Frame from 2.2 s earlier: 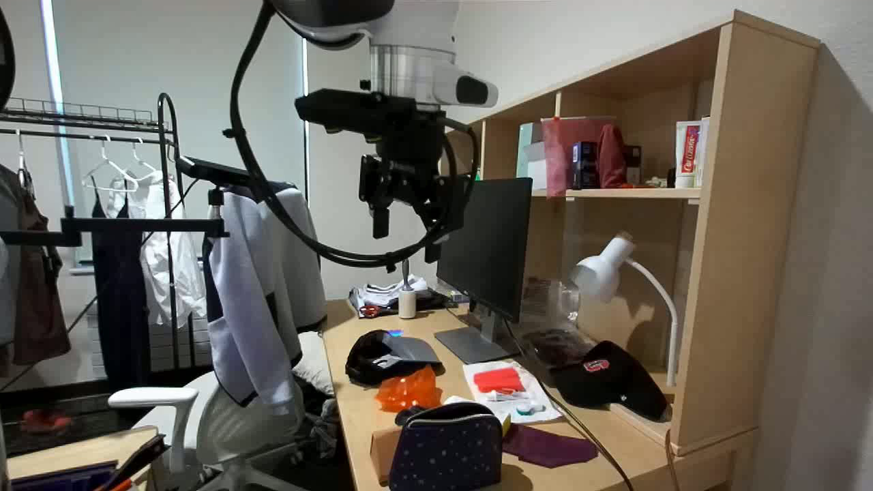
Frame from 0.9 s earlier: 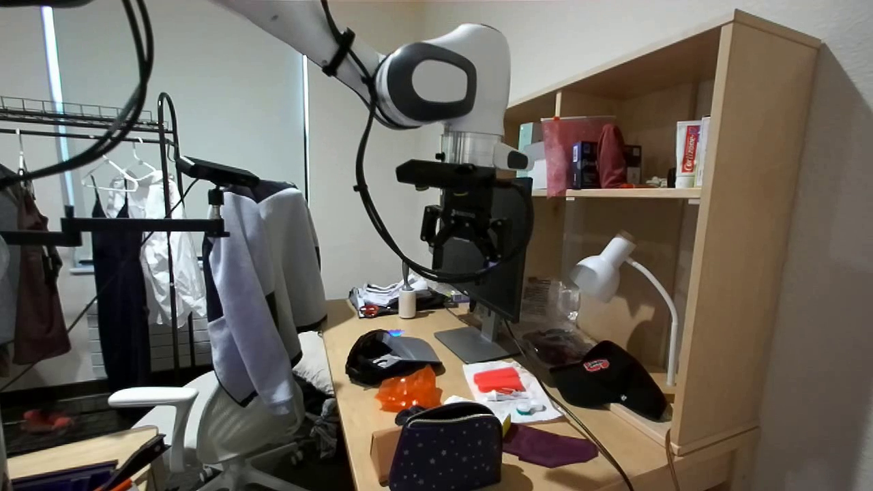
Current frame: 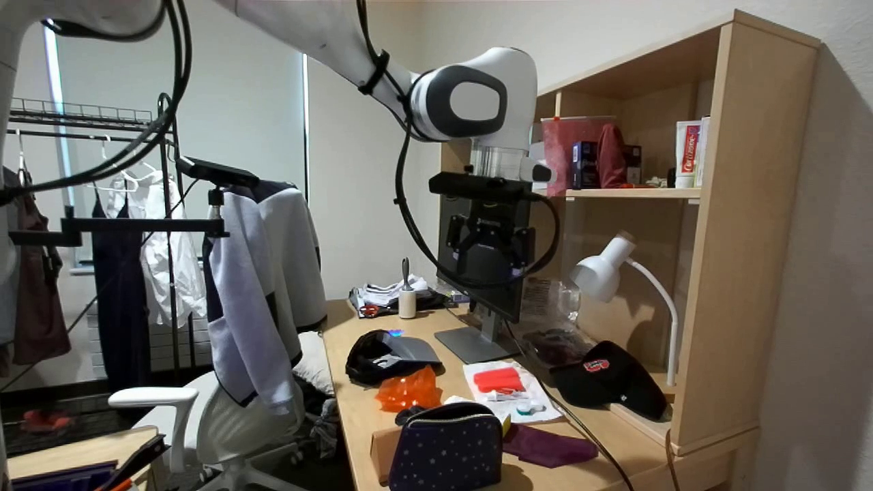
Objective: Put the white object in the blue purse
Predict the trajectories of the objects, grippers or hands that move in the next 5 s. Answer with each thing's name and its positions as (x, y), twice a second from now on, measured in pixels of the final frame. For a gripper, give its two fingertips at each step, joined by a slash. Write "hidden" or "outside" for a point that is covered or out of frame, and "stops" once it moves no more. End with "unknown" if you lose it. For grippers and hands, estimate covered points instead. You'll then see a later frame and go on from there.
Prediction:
gripper: (507, 288)/(462, 275) (536, 324)/(499, 305) (532, 355)/(499, 333) (532, 358)/(499, 335) (530, 382)/(497, 358) (530, 397)/(496, 376) (534, 412)/(500, 390) (541, 408)/(506, 388) (552, 408)/(517, 390) (548, 419)/(513, 400) (546, 420)/(511, 403)

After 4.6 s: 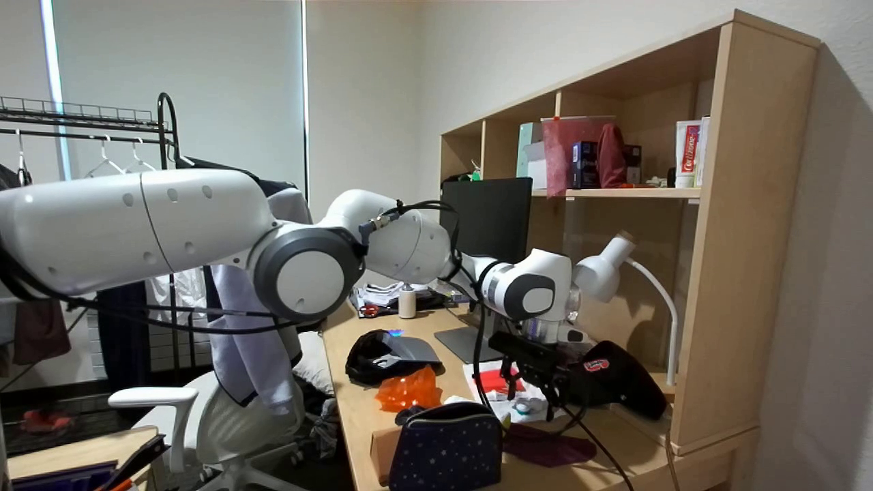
white and teal contact lens case: (531, 409) (529, 409) (528, 409) (528, 409) (528, 409) (528, 409) (528, 409) (528, 408) (532, 400) (542, 389) (555, 385)
gripper: (548, 420)/(513, 401) (545, 419)/(510, 402) (538, 419)/(515, 408) (535, 417)/(521, 411) (541, 419)/(519, 409) (547, 416)/(511, 401) (543, 415)/(514, 402) (535, 412)/(522, 407) (537, 410)/(524, 404) (548, 391)/(535, 386) (565, 390)/(551, 384)

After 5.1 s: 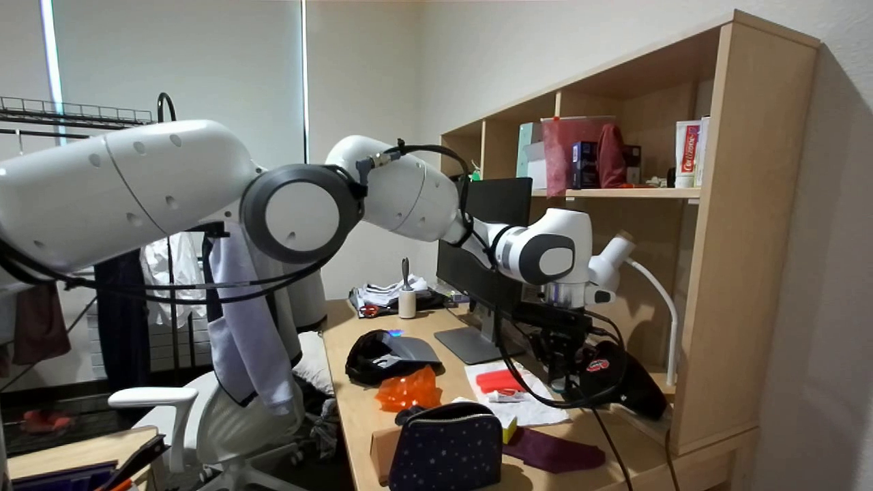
white and teal contact lens case: (559, 385) (557, 386) (565, 388) (560, 399) (520, 418) (495, 416) (481, 412) (470, 411) (465, 412) (466, 416) (496, 455)
blue star-patterned purse: (446, 449) (446, 449) (446, 449) (446, 449) (446, 449) (434, 451) (427, 453) stops
gripper: (568, 390)/(553, 384) (565, 390)/(551, 385) (572, 390)/(557, 385) (570, 401)/(554, 396) (524, 423)/(509, 417) (497, 427)/(481, 421) (498, 401)/(482, 396) (480, 409)/(464, 404) (469, 414)/(454, 409) (476, 417)/(457, 411) (490, 416)/(450, 403)

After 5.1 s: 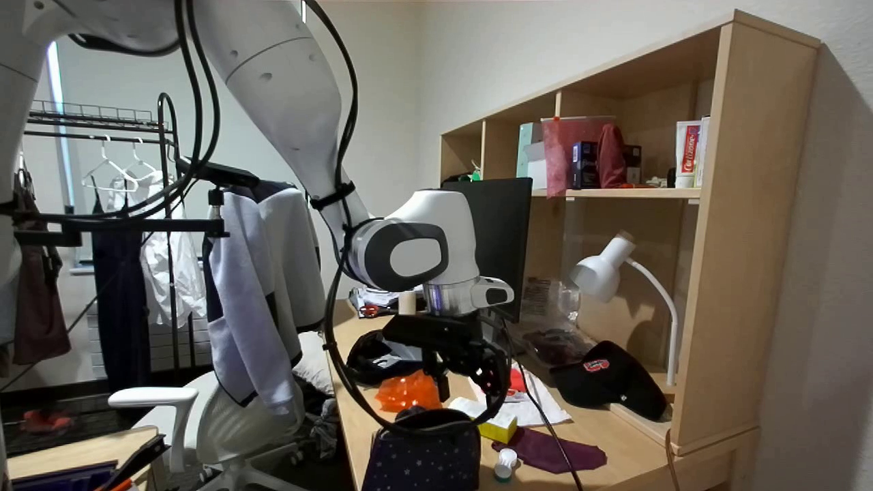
white and teal contact lens case: (505, 465) (505, 465) (505, 465) (505, 464) (503, 449) (505, 459) (507, 469) (508, 478) stops
purple cloth: (552, 450) (552, 450) (552, 450) (552, 450) (552, 450) (555, 452) (558, 454) (559, 457) (553, 464) stops
gripper: (492, 415)/(448, 401) (496, 411)/(452, 398) (524, 405)/(480, 391) (553, 443)/(509, 423) (552, 476)/(509, 452) (552, 480)/(511, 455) (550, 478)/(527, 464) (558, 481)/(518, 457) outside/(509, 466) outside/(507, 473) (520, 476)/(514, 472)

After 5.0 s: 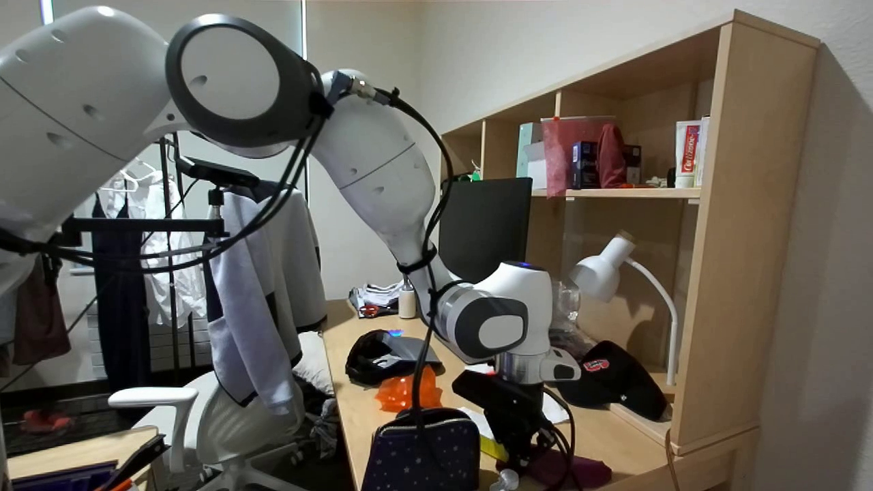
purple cloth: (558, 468) (557, 454) (549, 431) (541, 407) (527, 393) (508, 388) (488, 383) (471, 387) (456, 395) (440, 402) (432, 413)
gripper: (520, 476)/(514, 472) (517, 446)/(516, 446) (531, 406)/(530, 405) (529, 379)/(529, 379) (513, 358)/(512, 358) (482, 353)/(482, 353) (468, 351)/(468, 351) (452, 355)/(452, 354) (430, 373)/(429, 373) (417, 381)/(416, 381) (403, 408)/(402, 407)

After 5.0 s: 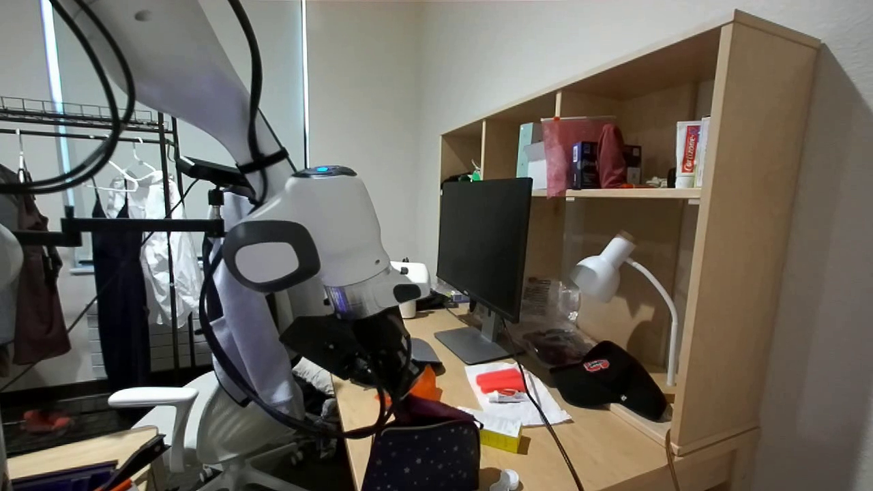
gripper: (403, 408)/(402, 407) (400, 436)/(399, 435) (416, 440)/(415, 439) (432, 459)/(430, 458) (450, 453)/(428, 441) (459, 433)/(426, 417) (457, 418)/(443, 412) (454, 407)/(453, 406) (458, 397)/(458, 397) (461, 385)/(461, 385) (451, 381)/(451, 380)

